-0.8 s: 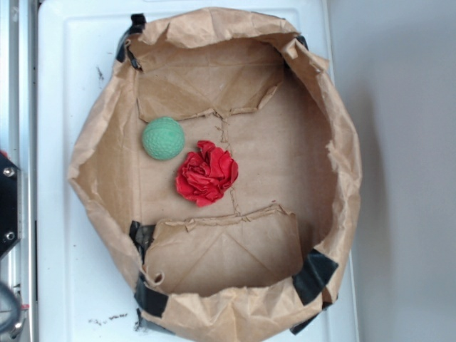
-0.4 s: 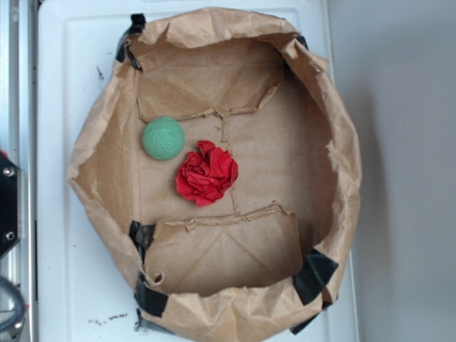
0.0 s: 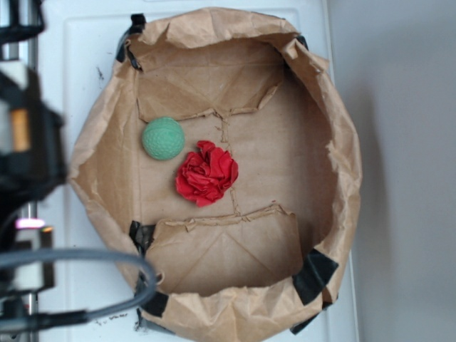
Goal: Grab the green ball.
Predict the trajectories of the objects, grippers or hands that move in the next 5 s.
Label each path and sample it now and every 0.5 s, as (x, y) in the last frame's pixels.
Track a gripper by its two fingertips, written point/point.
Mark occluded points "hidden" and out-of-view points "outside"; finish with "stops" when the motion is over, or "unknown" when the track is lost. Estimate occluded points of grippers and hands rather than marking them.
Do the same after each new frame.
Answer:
red crumpled paper: (207, 174) (207, 174) (207, 174) (207, 174) (207, 174) (207, 174) (207, 174) (212, 170) (220, 163) stops
black robot gripper: outside (128, 94)/(121, 175) (155, 85)/(139, 161) (182, 77)/(157, 147) (183, 77)/(157, 142) (173, 85)/(151, 145) (178, 115)/(160, 169) (187, 132)/(170, 181) (187, 128)/(168, 178) (172, 111)/(153, 168) (174, 116)/(159, 168)

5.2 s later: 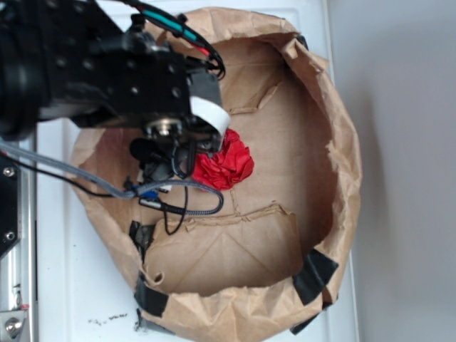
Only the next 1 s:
black robot gripper: (175, 118)/(161, 168) (172, 122)/(163, 162) (162, 123)/(154, 164)

